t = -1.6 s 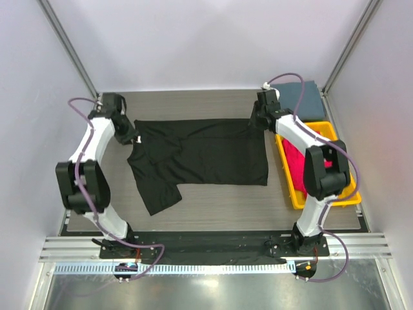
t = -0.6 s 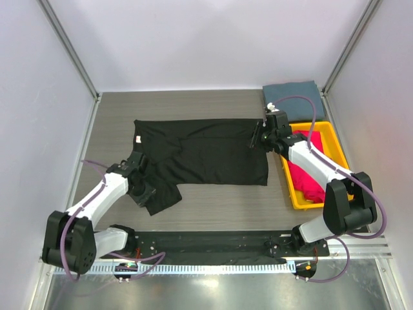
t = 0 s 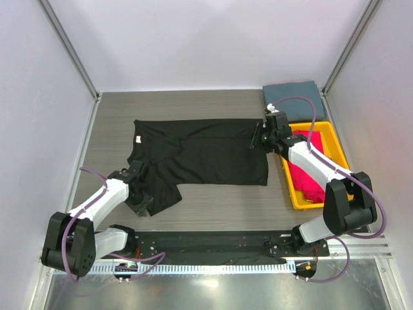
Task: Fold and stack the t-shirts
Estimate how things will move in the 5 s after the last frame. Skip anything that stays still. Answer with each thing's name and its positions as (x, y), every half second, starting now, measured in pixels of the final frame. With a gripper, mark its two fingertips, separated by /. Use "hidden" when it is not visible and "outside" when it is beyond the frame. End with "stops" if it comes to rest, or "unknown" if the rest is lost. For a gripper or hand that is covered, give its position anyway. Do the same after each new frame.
black t-shirt: (194, 156) (194, 155) (194, 155) (195, 154) (196, 154) (198, 153) (199, 150) (199, 148) (199, 146) (199, 142) (199, 139)
robot's left gripper: (145, 214)/(149, 210) (151, 206)/(151, 206) (151, 200)/(151, 200) (151, 194)/(151, 194) (151, 188)/(151, 188) (147, 182)/(147, 182) (147, 165)/(147, 165) (143, 147)/(143, 147) (144, 137)/(144, 137) (146, 124)/(146, 124) (147, 115)/(147, 115)
robot's right gripper: (247, 146)/(253, 147) (254, 163)/(260, 167) (265, 174)/(271, 178) (263, 180)/(268, 184) (265, 181)/(269, 184) (267, 184)/(267, 184) (266, 171)/(266, 171) (262, 161)/(262, 161) (261, 153)/(261, 153) (264, 144)/(264, 144) (268, 142)/(268, 142)

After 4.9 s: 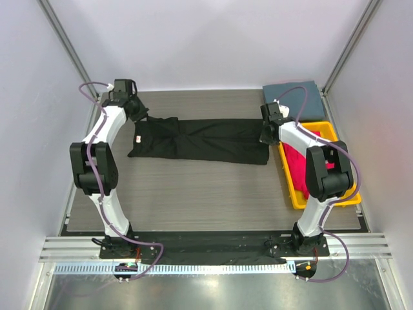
black t-shirt: (199, 139) (198, 138) (198, 138) (198, 138) (198, 138) (198, 138) (199, 139) (199, 141) (199, 144) (199, 145) (198, 149)
robot's left gripper: (147, 115)/(147, 115) (145, 113)/(145, 113) (144, 112)/(144, 112) (140, 120)/(145, 117) (136, 142)/(143, 140) (142, 143)/(148, 141) (145, 146)/(145, 146) (141, 151)/(141, 151) (141, 159)/(143, 158) (139, 163)/(139, 163) (139, 179)/(139, 179)
robot's right gripper: (268, 143)/(268, 143) (265, 140)/(265, 140) (263, 137)/(263, 137) (259, 133)/(262, 134) (255, 137)/(259, 138) (256, 139)/(259, 140) (258, 144)/(261, 145) stops

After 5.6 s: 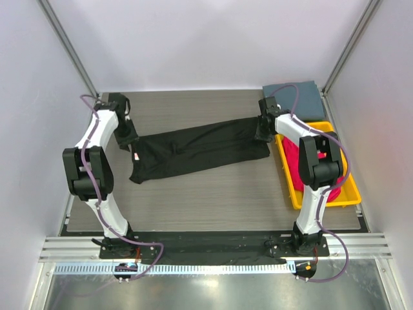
robot's left gripper: (131, 150)/(137, 148) (145, 143)/(150, 140) (150, 140)/(153, 139) (152, 139)/(155, 138) (152, 139)/(155, 138) (152, 139)/(155, 138) (153, 140)/(154, 139) (153, 139)/(153, 139) (154, 136)/(154, 136) (146, 132)/(149, 131) (146, 145)/(149, 144)
robot's right gripper: (258, 141)/(261, 142) (246, 136)/(250, 137) (188, 128)/(195, 128) (174, 139)/(181, 139) (171, 142)/(177, 141) (171, 143)/(176, 143) (175, 143)/(175, 143) (177, 140)/(177, 140) (178, 139)/(178, 139) (181, 140)/(183, 139) (191, 130)/(194, 130)

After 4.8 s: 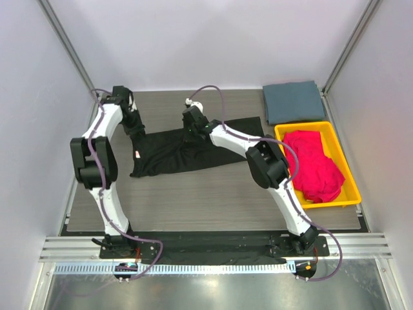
black t-shirt: (198, 148) (198, 148) (197, 148) (195, 145) (195, 143) (196, 143) (198, 142) (200, 136) stops
robot's left gripper: (144, 138)/(146, 137) (146, 165)/(149, 164) (136, 171)/(139, 170) (132, 162)/(135, 161) (128, 142)/(132, 141) (140, 148)/(144, 147) (140, 141)/(144, 139) (147, 119)/(151, 117) (164, 102)/(168, 100) (231, 145)/(233, 145) (242, 160)/(243, 160)
robot's right gripper: (185, 137)/(187, 137) (203, 134)/(205, 134) (236, 153)/(239, 153) (245, 163)/(247, 163) (251, 149)/(254, 149) (257, 157)/(259, 158) (262, 154)/(266, 155) (264, 132)/(269, 134) (266, 136)/(271, 137) (278, 137)/(283, 138) (275, 142)/(280, 143)

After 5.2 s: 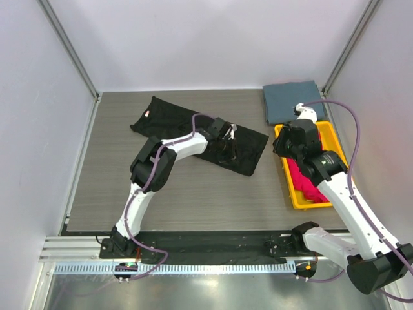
black t-shirt: (201, 137) (193, 150) (190, 156) (190, 156) (190, 156) (190, 156) (190, 156) (190, 156) (190, 156) (193, 157) (198, 156)
robot's left gripper: (239, 167)/(240, 167) (211, 190)/(212, 190) (192, 186)/(195, 185) (209, 198)/(212, 198) (204, 210)/(206, 210) (205, 199)/(208, 199) (157, 148)/(161, 145) (149, 145)/(152, 142) (148, 139)/(148, 138) (152, 133)/(152, 133) (165, 127)/(165, 127)
robot's right gripper: (274, 143)/(280, 144) (264, 152)/(268, 152) (244, 178)/(247, 178) (244, 187)/(246, 187) (248, 186)/(249, 186) (250, 183)/(251, 184) (248, 179)/(250, 179) (244, 179)/(250, 180) (244, 183)/(248, 183) (246, 185)/(246, 185) (240, 201)/(240, 201)

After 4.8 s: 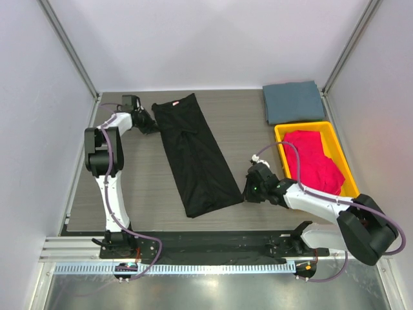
black t-shirt: (196, 158) (203, 152) (201, 149) (201, 149) (202, 149) (203, 150) (203, 151) (204, 151) (205, 155) (203, 148) (203, 140)
robot's left gripper: (161, 130)/(161, 130) (176, 118)/(176, 118) (173, 113)/(175, 112) (169, 152)/(170, 151) (180, 197)/(181, 197) (179, 201)/(182, 200) (176, 199)/(180, 197) (181, 202)/(181, 202) (184, 203)/(184, 203) (185, 188)/(185, 188) (184, 157)/(184, 157)
robot's right gripper: (242, 198)/(242, 198) (237, 201)/(237, 201) (230, 196)/(230, 196) (232, 197)/(232, 197) (233, 199)/(233, 199) (233, 199)/(233, 199) (235, 200)/(235, 200) (235, 201)/(235, 201) (235, 205)/(235, 205) (230, 187)/(230, 187) (229, 156)/(229, 156)

